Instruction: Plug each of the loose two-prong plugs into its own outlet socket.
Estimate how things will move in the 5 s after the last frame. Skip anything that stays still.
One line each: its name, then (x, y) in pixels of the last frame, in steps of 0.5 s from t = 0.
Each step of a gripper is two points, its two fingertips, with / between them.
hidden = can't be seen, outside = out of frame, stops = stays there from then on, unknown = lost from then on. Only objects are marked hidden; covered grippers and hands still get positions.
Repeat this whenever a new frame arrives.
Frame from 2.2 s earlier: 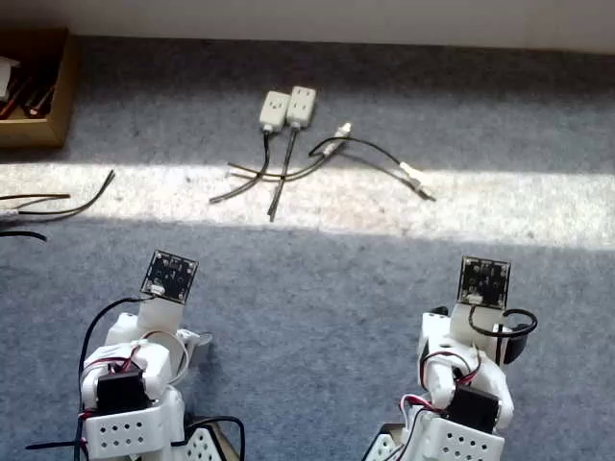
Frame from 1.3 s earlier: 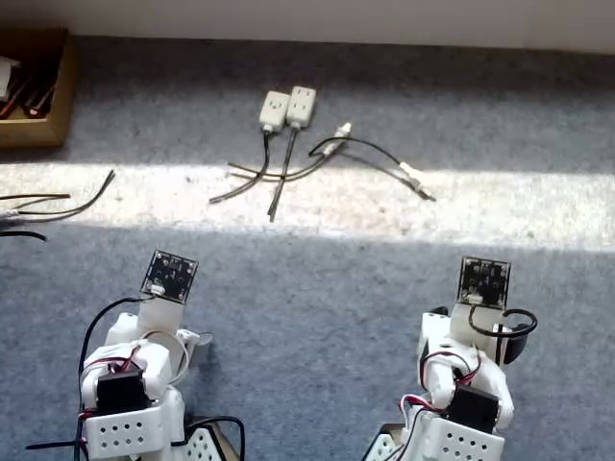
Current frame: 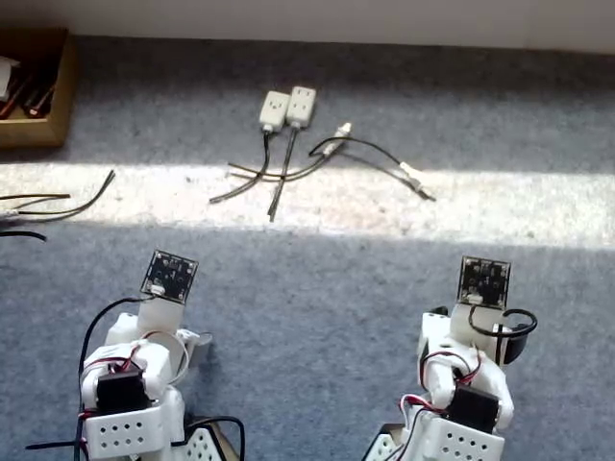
white outlet socket with curved black cord: (274, 112) (274, 112) (274, 112) (274, 112) (274, 112) (274, 112) (274, 112) (274, 112) (271, 120) (267, 133) (234, 63)
white outlet socket with straight black cord: (301, 108) (301, 108) (301, 108) (301, 108) (301, 108) (301, 108) (301, 108) (301, 108) (307, 109) (318, 112) (318, 112)
left gripper: (154, 327)/(209, 341) (156, 320)/(211, 335) (158, 314)/(213, 329) (141, 291)/(197, 299) (109, 237)/(183, 250) (169, 181)/(231, 195) (220, 127)/(270, 140) (226, 123)/(276, 134) (236, 137)/(271, 148) (247, 142)/(258, 156) (209, 73)/(225, 86)
right gripper: (445, 307)/(523, 326) (447, 301)/(527, 320) (449, 295)/(531, 315) (454, 291)/(542, 309) (490, 252)/(539, 262) (486, 279)/(533, 285) (471, 307)/(530, 312) (466, 307)/(532, 312) (464, 308)/(531, 311) (461, 310)/(528, 310) (459, 310)/(527, 310)

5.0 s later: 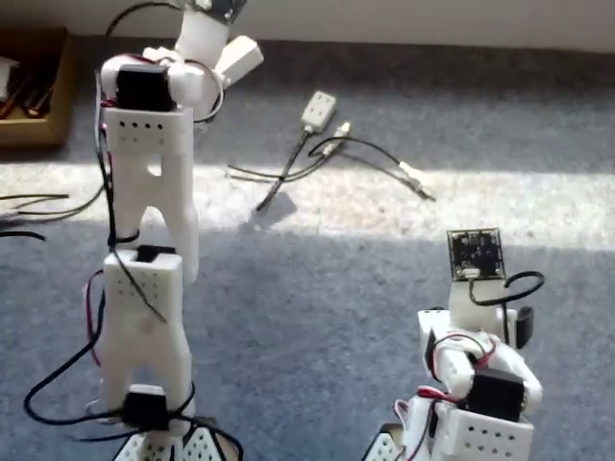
white outlet socket with curved black cord: (234, 63) (266, 201) (289, 305) (281, 278) (273, 252) (274, 332) (261, 365) (258, 371) stops
left gripper: (209, 73)/(225, 86) (243, 198)/(248, 213) (268, 293)/(266, 311) (260, 271)/(260, 288) (251, 249)/(255, 266) (254, 317)/(249, 333) (246, 315)/(239, 351) (252, 324)/(243, 360) (262, 336)/(252, 368) (273, 345)/(263, 375) (275, 347)/(266, 374)
right gripper: (459, 310)/(527, 310) (467, 321)/(530, 326) (473, 330)/(534, 340) (474, 333)/(535, 343) stops

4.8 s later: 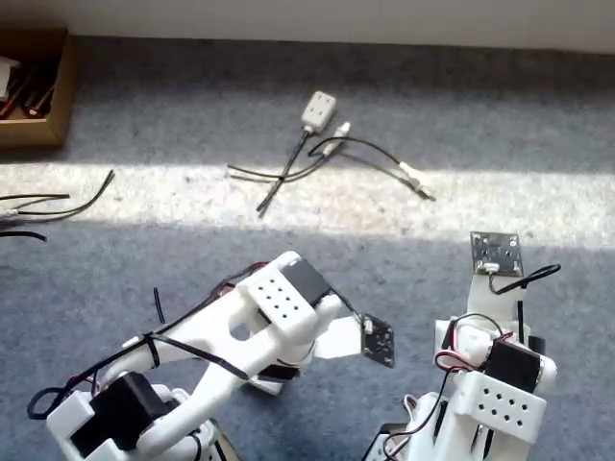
white outlet socket with curved black cord: (258, 371) (254, 376) (252, 381) (250, 385) (248, 386) (251, 379) (254, 371) (258, 354) (267, 337) (270, 330) (258, 344)
left gripper: (278, 351)/(268, 377) (270, 343)/(262, 369) (264, 348)/(255, 380) (259, 356)/(247, 395) (256, 361)/(241, 406) (256, 350)/(242, 398) (256, 339)/(244, 390) (253, 304)/(249, 360) (247, 248)/(255, 309) (254, 278)/(257, 340) (264, 309)/(266, 375)

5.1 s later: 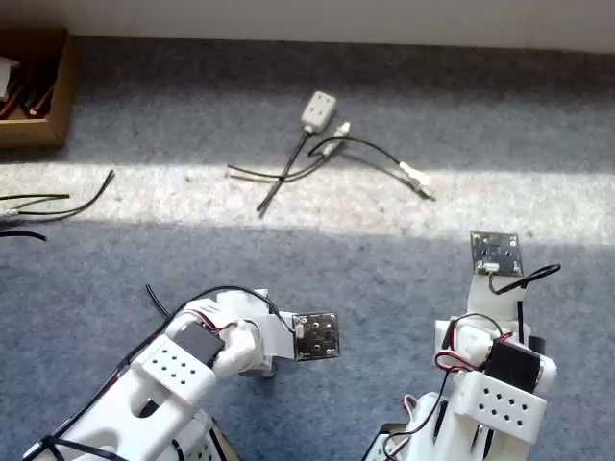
white outlet socket with curved black cord: (254, 349) (268, 309) (271, 295) (272, 306) (272, 310) (272, 289) (272, 270) (271, 259) (271, 249) (284, 271) (284, 269)
left gripper: (266, 307)/(269, 375) (259, 266)/(272, 327) (244, 230)/(263, 291) (247, 263)/(260, 322) (249, 284)/(257, 342) (251, 261)/(258, 313) (251, 241)/(259, 286) (249, 228)/(257, 266) (246, 216)/(255, 245) (266, 230)/(271, 263) (276, 230)/(281, 268)

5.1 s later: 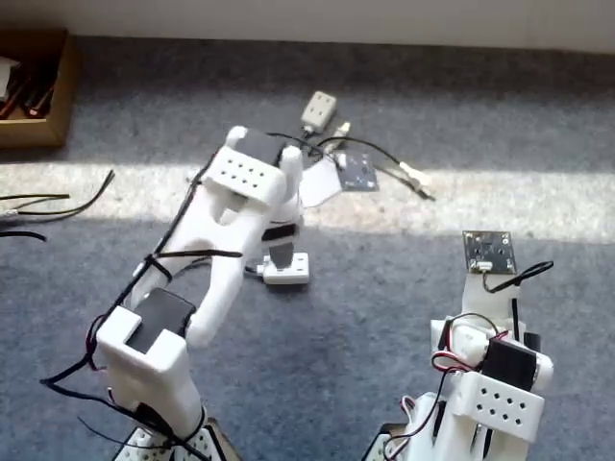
left gripper: (278, 230)/(283, 269) (275, 254)/(274, 298) (277, 248)/(276, 291) (278, 233)/(277, 277) (275, 216)/(279, 258) (272, 199)/(280, 239) (273, 195)/(280, 235) (283, 208)/(287, 249) (277, 196)/(285, 236) (278, 206)/(285, 246) (284, 230)/(285, 271)
right gripper: (470, 334)/(532, 339) (470, 334)/(532, 339) (470, 338)/(532, 342) (470, 345)/(531, 347) (467, 345)/(529, 346) stops

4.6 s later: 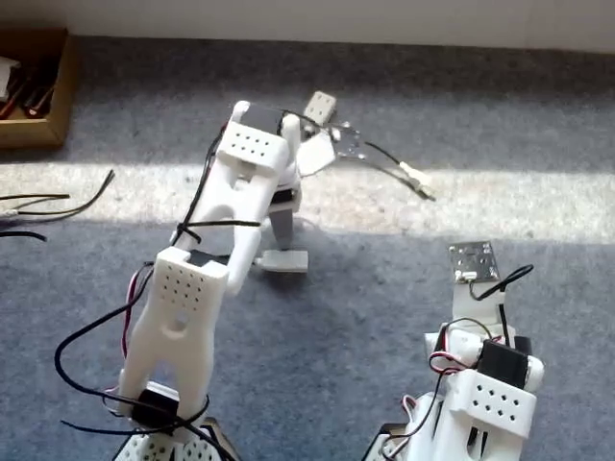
white outlet socket with curved black cord: (283, 261) (282, 283) (282, 283) (282, 283) (282, 283) (282, 283) (282, 283) (282, 284) (287, 295) (310, 327) (310, 339)
left gripper: (280, 209)/(285, 250) (285, 235)/(284, 277) (294, 248)/(296, 300) (251, 257)/(280, 294) (234, 269)/(269, 304) (250, 273)/(267, 316) (266, 265)/(273, 307) (286, 266)/(285, 308) (291, 279)/(289, 315) (317, 310)/(313, 350) (328, 309)/(324, 365)

